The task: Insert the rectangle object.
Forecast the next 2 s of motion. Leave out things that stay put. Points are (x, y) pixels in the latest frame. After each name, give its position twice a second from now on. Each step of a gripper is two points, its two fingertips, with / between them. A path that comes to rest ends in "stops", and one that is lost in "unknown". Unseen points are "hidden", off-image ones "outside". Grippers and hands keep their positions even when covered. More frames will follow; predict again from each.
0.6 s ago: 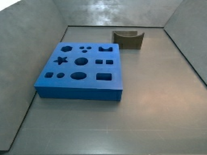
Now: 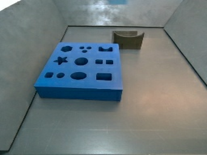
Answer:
light blue rectangular block: (118, 0) (97, 0) (103, 18) (105, 42) (104, 57)
robot gripper: outside outside (91, 14)/(116, 15) (93, 41)/(116, 43) (94, 56)/(114, 57)

